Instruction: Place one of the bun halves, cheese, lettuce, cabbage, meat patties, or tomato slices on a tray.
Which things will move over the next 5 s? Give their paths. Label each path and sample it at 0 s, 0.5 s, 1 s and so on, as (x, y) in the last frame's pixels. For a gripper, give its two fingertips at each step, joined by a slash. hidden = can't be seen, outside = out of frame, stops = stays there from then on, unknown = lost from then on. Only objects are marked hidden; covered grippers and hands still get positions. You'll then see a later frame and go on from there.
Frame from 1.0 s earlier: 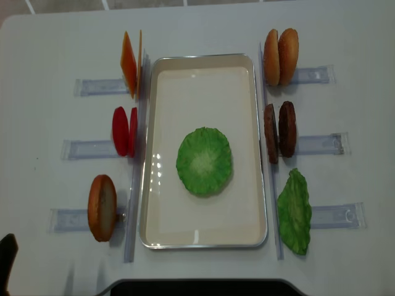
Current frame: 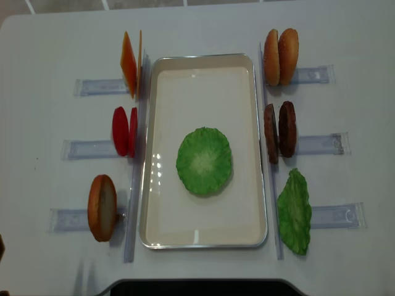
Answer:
red tomato slice: (133, 132) (133, 132) (133, 132) (133, 132) (133, 132) (133, 132) (133, 132) (148, 121) (190, 128) (208, 133) (209, 136)
black robot gripper: (1, 237)/(0, 239) (1, 215)/(0, 218) (1, 184)/(0, 189) (43, 90)/(17, 94) (121, 97)/(96, 100) (144, 113)/(119, 116) (138, 126)/(127, 127) (150, 121)/(144, 121) (188, 128)/(183, 131) (204, 133)/(200, 137) (206, 136)/(201, 140)

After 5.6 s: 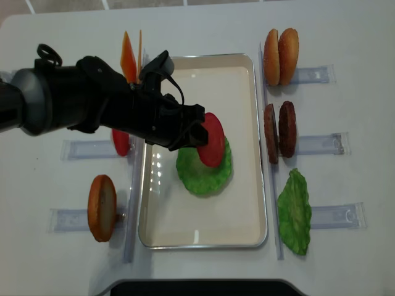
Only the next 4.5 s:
red tomato slice: (210, 139) (210, 140) (210, 145) (205, 153) (202, 159) stops
black robot gripper: (207, 140)/(203, 143) (207, 140)/(203, 143) (207, 145)/(203, 148) (210, 154)/(197, 161) (167, 131)/(144, 136) (102, 79)/(74, 82) (37, 128)/(16, 130) (13, 227)/(0, 231) (20, 236)/(0, 239) (14, 238)/(0, 240)

